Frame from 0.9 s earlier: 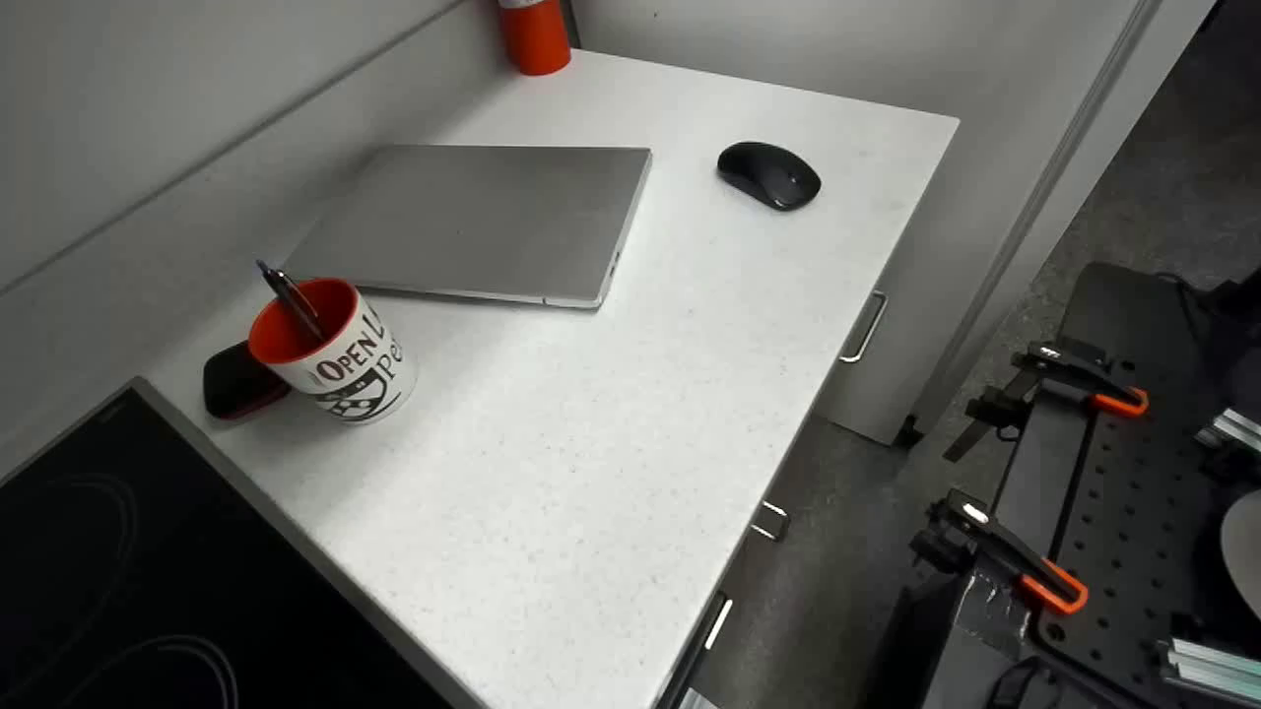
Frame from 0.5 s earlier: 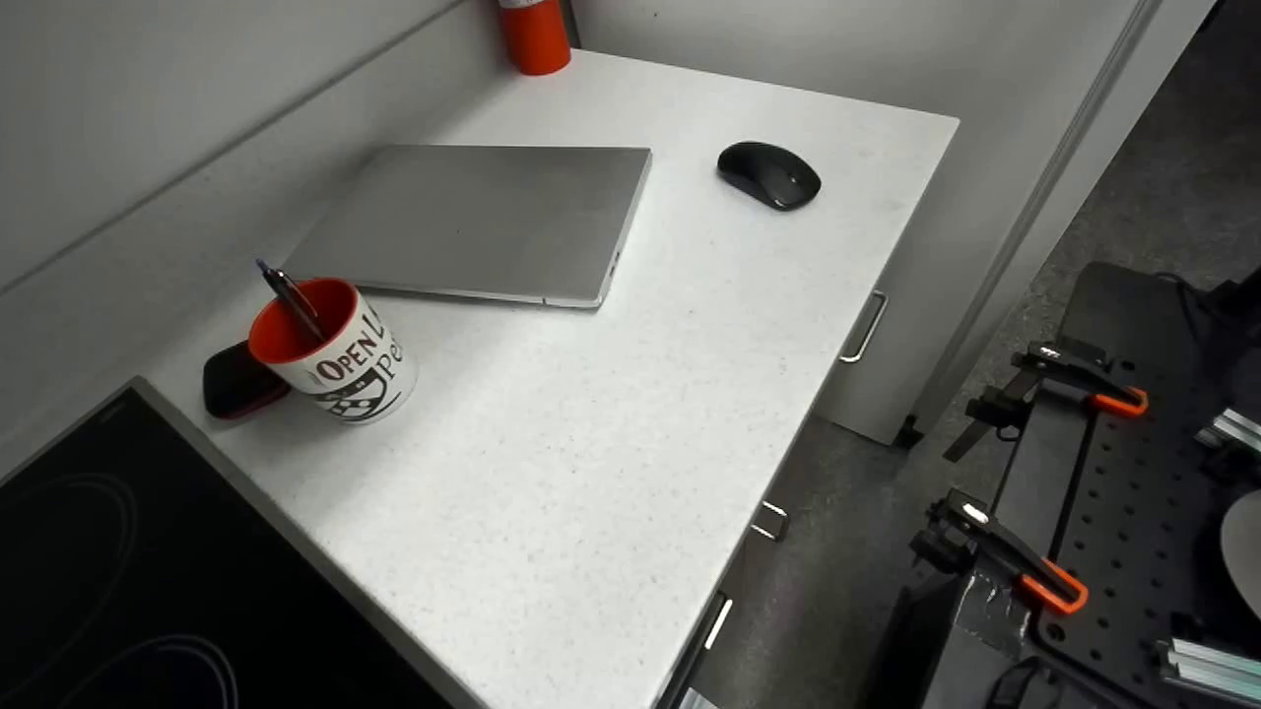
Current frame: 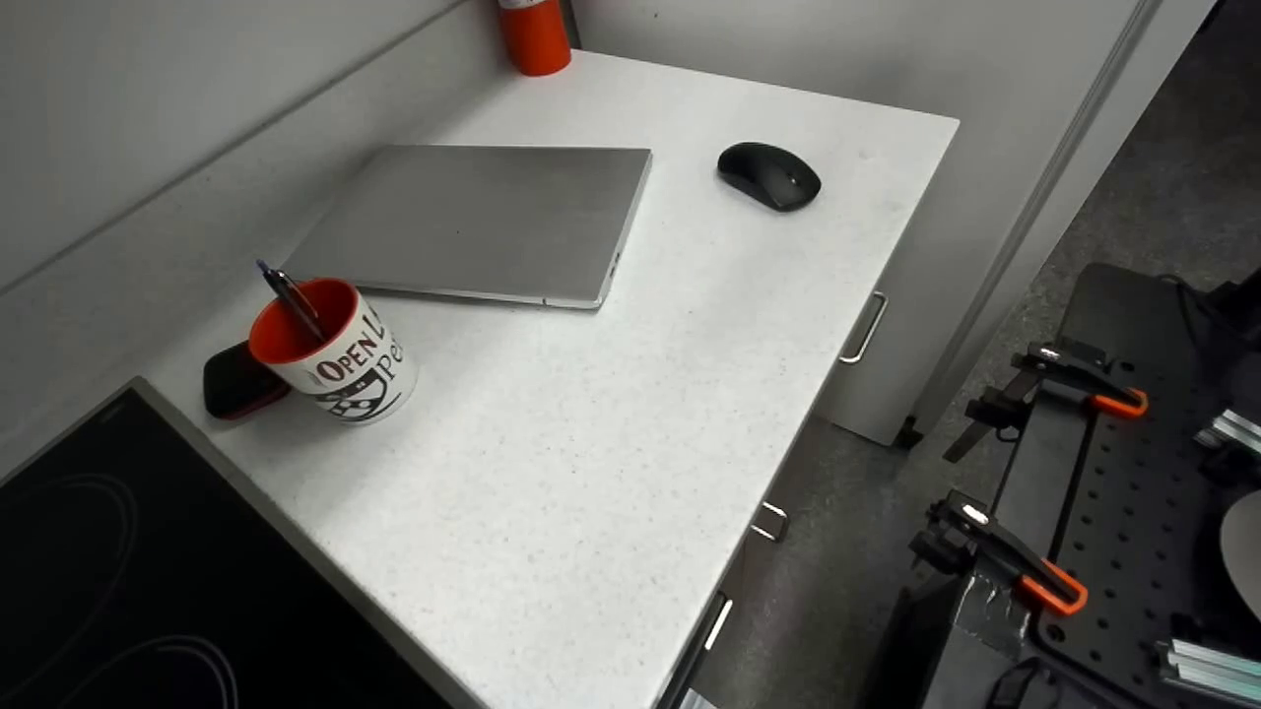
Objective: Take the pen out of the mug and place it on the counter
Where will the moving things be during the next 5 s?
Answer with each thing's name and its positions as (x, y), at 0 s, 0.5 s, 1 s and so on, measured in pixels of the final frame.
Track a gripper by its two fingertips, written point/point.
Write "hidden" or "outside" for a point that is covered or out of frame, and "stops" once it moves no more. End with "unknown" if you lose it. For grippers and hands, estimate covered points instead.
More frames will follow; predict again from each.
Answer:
gripper: outside outside/(848, 10) (790, 20)/(725, 70) (516, 113)/(410, 165) (468, 135)/(353, 187) (389, 168)/(260, 216) (361, 218)/(245, 266) (358, 236)/(242, 287) (347, 258)/(238, 313) (338, 262)/(238, 317) (305, 253)/(214, 306)

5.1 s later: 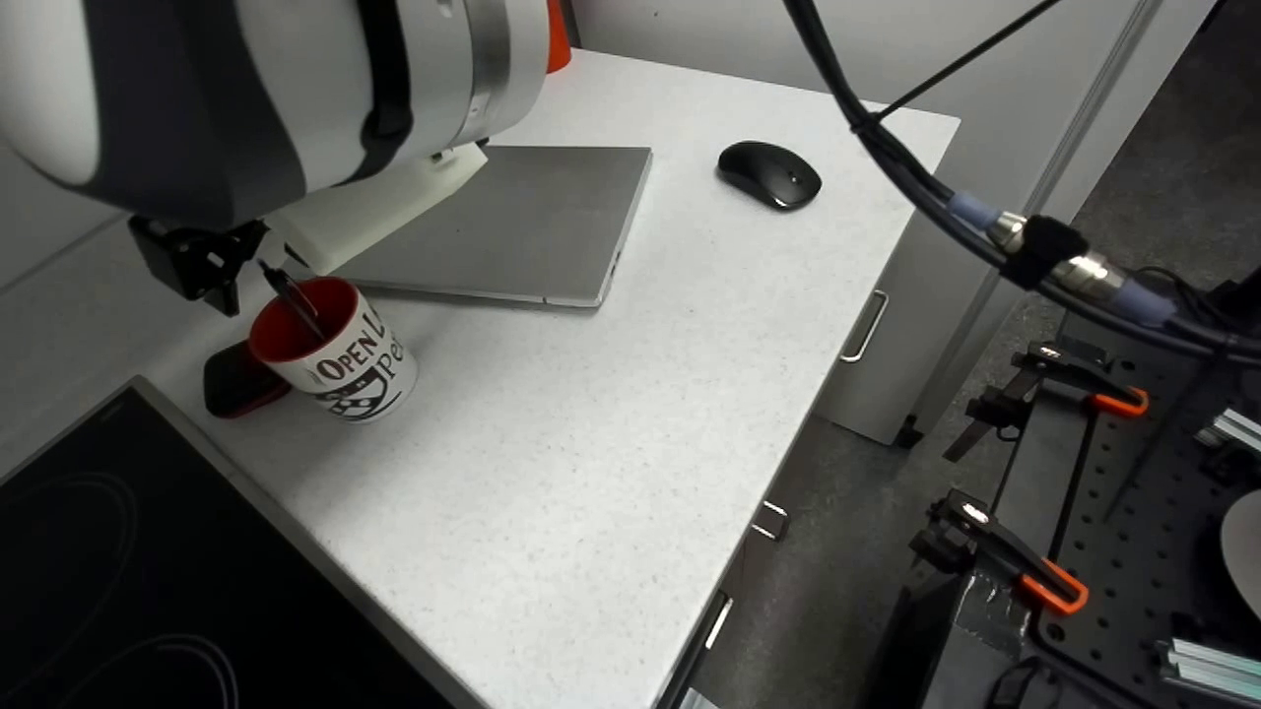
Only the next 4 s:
black pen: (313, 329) (312, 326) (292, 306) (292, 272) (433, 266) (558, 304) (587, 389) (538, 430) (528, 441)
gripper: (296, 260)/(222, 304) (261, 277)/(252, 282) (241, 265)/(241, 265) (191, 187)/(191, 187) (272, 125)/(272, 125) (532, 239)/(532, 239) (527, 329)/(527, 329) (506, 312)/(467, 335) (500, 265)/(415, 307)

